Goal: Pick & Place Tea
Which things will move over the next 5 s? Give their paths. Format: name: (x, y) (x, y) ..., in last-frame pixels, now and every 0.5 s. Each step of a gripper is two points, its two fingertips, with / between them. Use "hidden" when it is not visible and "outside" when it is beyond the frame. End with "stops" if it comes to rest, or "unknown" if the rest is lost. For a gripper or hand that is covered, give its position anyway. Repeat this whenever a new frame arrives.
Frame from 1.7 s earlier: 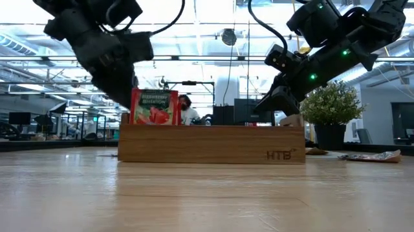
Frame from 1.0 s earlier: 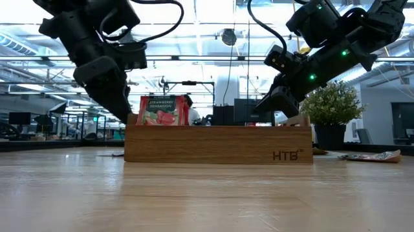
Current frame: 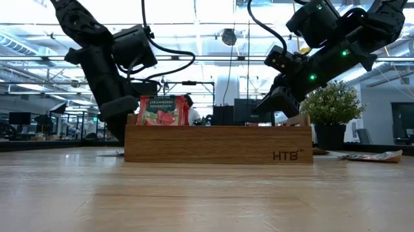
red tea packet: (129, 153) (122, 146) (143, 104) (164, 92) (168, 101) (164, 110) (163, 117) stops
robot's left gripper: (127, 162)/(128, 164) (126, 156)/(126, 157) (136, 101)/(136, 101) (172, 88)/(171, 88) (169, 91)/(168, 92) (158, 107)/(158, 107) (161, 112)/(158, 114) (164, 109)/(154, 117) (175, 92)/(166, 100) (158, 52)/(156, 52) (151, 77)/(153, 71)

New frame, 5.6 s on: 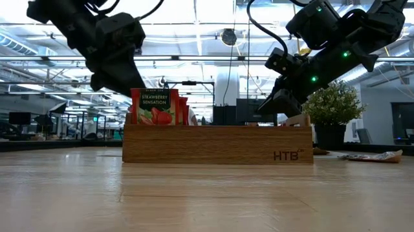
wooden tea box: (218, 142) (218, 142) (218, 142) (218, 142) (218, 142) (212, 142) (208, 142) stops
red tea packet: (165, 116) (166, 114) (161, 97) (156, 92) (154, 101) (151, 109) (152, 109) stops
robot's left gripper: (145, 99)/(148, 94) (151, 98)/(154, 91) (156, 94)/(156, 94) (150, 89)/(150, 89) (152, 111)/(152, 111) (146, 117)/(146, 116) (148, 115)/(147, 113) (153, 107)/(149, 98) (172, 63)/(166, 49) (176, 53)/(172, 47) (157, 63)/(156, 59)
robot's right gripper: (258, 112)/(259, 109) (258, 112)/(259, 109) (259, 114)/(261, 111) (260, 113)/(262, 111) (260, 113)/(261, 110) (260, 113)/(261, 111) (260, 113)/(261, 111) (260, 113)/(261, 111) (258, 113)/(259, 110) (251, 102)/(252, 99) (239, 87)/(240, 86)

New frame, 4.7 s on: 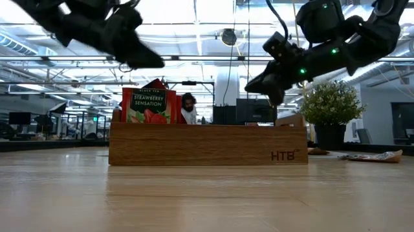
tan tea packet: (310, 151) (310, 151) (310, 151) (310, 151) (308, 151) (304, 151) stops
robot's left gripper: (166, 64)/(164, 60) (156, 63)/(156, 60) stops
robot's right gripper: (244, 88)/(246, 86) (239, 86)/(241, 85) (253, 103)/(255, 102) (303, 127)/(299, 122) (314, 148)/(306, 139) (323, 159)/(315, 150) (313, 155)/(313, 155) (286, 126)/(286, 126) (301, 152)/(297, 147) (303, 157)/(302, 155) (281, 132)/(281, 132)

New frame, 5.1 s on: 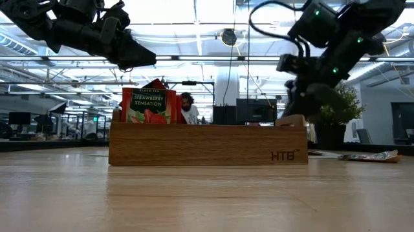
tan tea packet: (303, 152) (303, 152) (285, 115) (266, 77) (235, 75) (204, 104) (206, 126) stops
robot's right gripper: (279, 125)/(279, 125) (299, 147)/(297, 145) (302, 157)/(301, 156) (267, 90)/(267, 90) (230, 68)/(230, 68) (200, 98)/(199, 103) (206, 97)/(201, 107) (224, 109)/(216, 118) (219, 90)/(215, 90) (202, 115)/(195, 116) (200, 118)/(197, 119)

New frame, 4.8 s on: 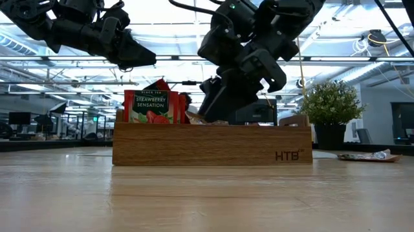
tan tea packet: (204, 126) (205, 125) (205, 114) (213, 94) (211, 108) (205, 122) (204, 128) stops
robot's right gripper: (202, 119)/(196, 120) (199, 119)/(199, 119) (194, 98)/(194, 98) (211, 76)/(211, 76) (210, 96)/(210, 96) (204, 107)/(205, 106) (208, 95)/(214, 89) (222, 99)/(220, 103) (214, 117)/(213, 121) (216, 123)/(214, 126) (215, 122)/(215, 122)

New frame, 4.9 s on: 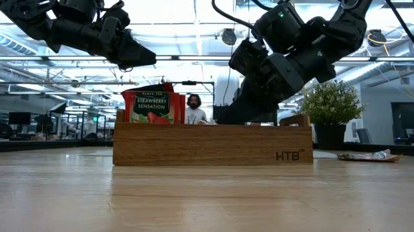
wooden tea box: (213, 142) (213, 142) (213, 142) (213, 142) (213, 142) (213, 142) (213, 142) (213, 142) (213, 142) (202, 142) (186, 142)
red strawberry tea packet: (152, 119) (152, 119) (152, 119) (152, 119) (152, 119) (152, 119) (152, 119) (152, 119) (152, 119) (140, 119) (123, 119)
red tea packet: (152, 109) (152, 109) (152, 109) (152, 109) (152, 109) (152, 109) (152, 109) (152, 109) (152, 109) (144, 110) (133, 111)
tan tea packet: (207, 131) (206, 120) (208, 119) (209, 126) (209, 126) (209, 126) (209, 126) (209, 126) (209, 126) (202, 125) (191, 125)
tan tea packet: (371, 157) (371, 157) (371, 157) (371, 157) (371, 157) (361, 157) (351, 157) (343, 157) (345, 157) (331, 115) (280, 58)
robot's right gripper: (216, 123)/(215, 123) (207, 103)/(207, 103) (209, 101)/(209, 101) (215, 89)/(215, 87) (352, 133)/(347, 129) (398, 152)/(409, 151) (365, 158)/(378, 170) (346, 152)/(354, 162) (349, 155)/(355, 165) (340, 127)/(340, 127) (289, 46)/(289, 46)

